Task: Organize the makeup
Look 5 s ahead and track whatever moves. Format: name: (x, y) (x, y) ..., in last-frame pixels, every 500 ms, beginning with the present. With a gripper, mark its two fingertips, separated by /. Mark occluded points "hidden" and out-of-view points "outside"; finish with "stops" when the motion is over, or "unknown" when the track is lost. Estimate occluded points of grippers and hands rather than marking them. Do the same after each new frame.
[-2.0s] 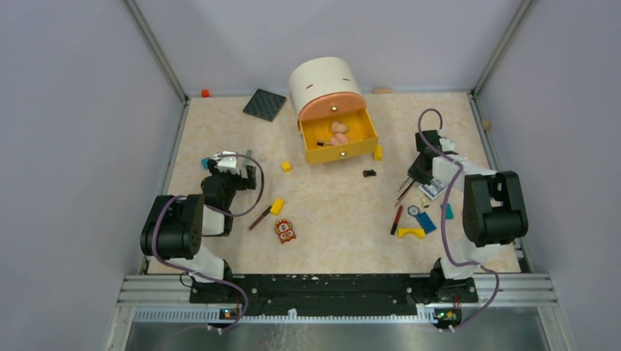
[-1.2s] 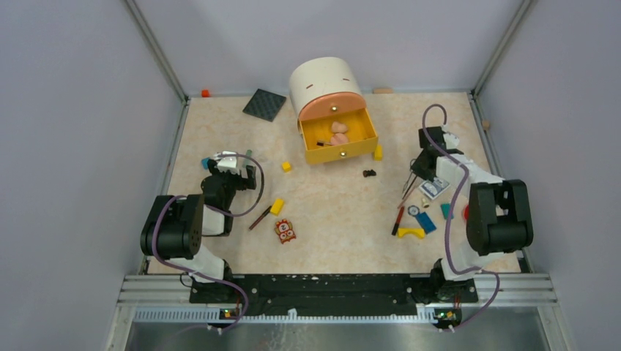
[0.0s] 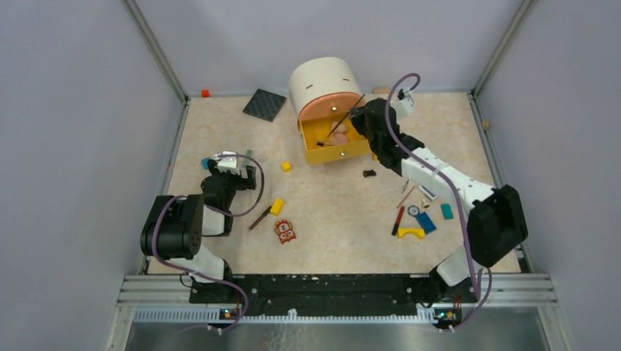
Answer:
thin dark makeup brush: (346, 115) (334, 126) (338, 134) (341, 139) stops
robot's right gripper: (352, 109)/(352, 109) (338, 109)/(342, 114) (344, 107)/(349, 112) (403, 114)/(414, 124) (411, 164)/(423, 171) (399, 184)/(410, 191) (403, 188)/(409, 192) (407, 191)/(412, 194) (409, 192)/(412, 194) stops

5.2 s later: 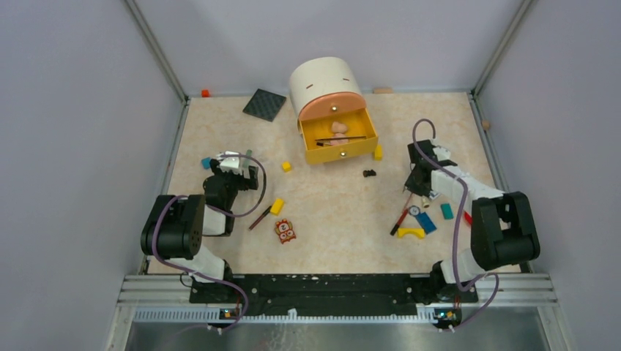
slim pink makeup stick: (409, 198) (402, 158) (353, 130) (329, 138) stops
red lip gloss tube with black cap: (399, 222) (389, 215) stops
robot's right gripper: (414, 191)/(414, 191) (412, 147)/(412, 147) (364, 117)/(364, 117) (342, 112)/(347, 117) (360, 120)/(370, 127) (402, 158)/(412, 165) (402, 162)/(413, 169) (402, 162)/(413, 169) (401, 167)/(411, 174) (400, 171)/(411, 177) (398, 178)/(409, 183)

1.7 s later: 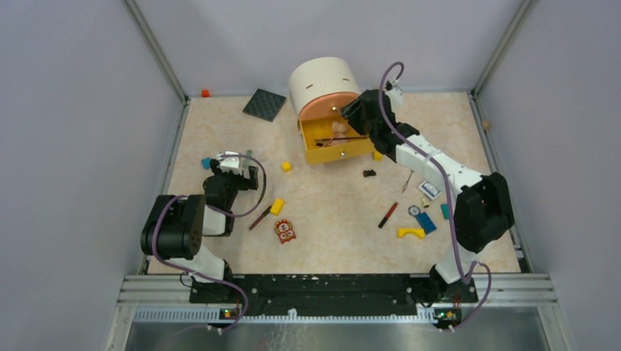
robot's left gripper: (232, 163)/(257, 167) (232, 163)/(257, 167) (232, 163)/(257, 167) (232, 163)/(257, 167) (232, 163)/(257, 167) (232, 163)/(257, 167) (232, 163)/(257, 167) (235, 163)/(260, 167) (244, 160)/(267, 155) (246, 162)/(270, 154) (240, 160)/(265, 156)
robot's right gripper: (342, 109)/(349, 116) (377, 138)/(388, 145) (403, 159)/(414, 166) (402, 162)/(413, 169) (402, 165)/(413, 172) (400, 169)/(411, 176) (399, 174)/(410, 179) (398, 180)/(409, 185) (401, 177)/(413, 182) stops

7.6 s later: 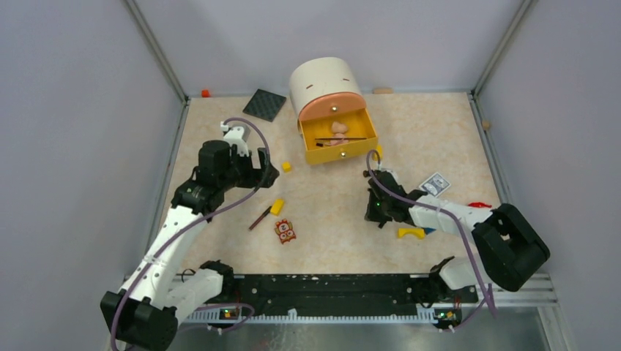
black wire loop tool: hidden hidden (382, 190) hidden hidden hidden hidden hidden (349, 224) stops
robot's left gripper: (252, 171)/(278, 172) (252, 170)/(278, 172) (251, 170)/(277, 172) (251, 170)/(277, 172) (252, 170)/(277, 172) (258, 174)/(282, 175) (274, 191)/(297, 193) (293, 206)/(316, 212) (293, 208)/(317, 213) (277, 202)/(303, 203) (297, 204)/(321, 209)
robot's right gripper: (366, 216)/(367, 216) (379, 176)/(388, 178) (382, 180)/(388, 181) (383, 179)/(387, 179) (366, 192)/(368, 193) (347, 221)/(349, 221) (333, 229)/(336, 228) (353, 203)/(358, 202) (358, 207)/(360, 207) (366, 218)/(367, 218) (361, 230)/(363, 230)

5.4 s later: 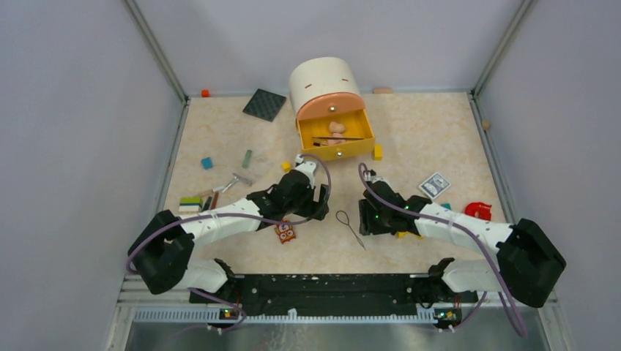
robot's left gripper: (305, 203)/(328, 209) (281, 183)/(305, 184) (272, 182)/(297, 183) (271, 182)/(296, 183) (275, 183)/(299, 184) (290, 184)/(311, 188) (310, 201)/(327, 206) (325, 204)/(335, 207) (334, 210)/(338, 211) (335, 212)/(339, 213) (328, 205)/(334, 207)
robot's right gripper: (361, 230)/(372, 229) (358, 242)/(367, 240) (356, 242)/(362, 240) (357, 241)/(358, 241) (354, 238)/(354, 238) (353, 234)/(353, 234) (352, 237)/(359, 234) (355, 243)/(358, 242) (353, 240)/(354, 240) (350, 234)/(351, 234) (355, 232)/(356, 232)

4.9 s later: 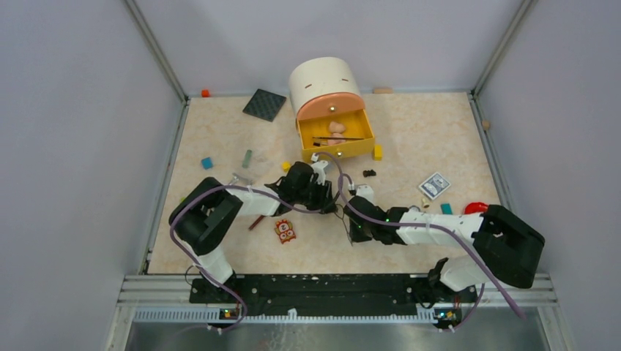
black wire loop tool: (343, 224) (347, 221) (348, 221) (349, 221) (349, 221) (349, 220) (349, 220) (349, 220) (352, 220) stops
robot's left gripper: (332, 207)/(337, 209) (322, 201)/(330, 203) (323, 202)/(330, 204) (322, 202)/(330, 204) (322, 202)/(332, 205) (329, 203)/(338, 206) (334, 204)/(341, 207) (337, 205)/(344, 208) (339, 208)/(346, 211) (340, 212)/(347, 215) (342, 216)/(347, 218)
robot's right gripper: (352, 233)/(352, 233) (367, 230)/(368, 230) (368, 230)/(369, 230) (364, 230)/(365, 230) stops

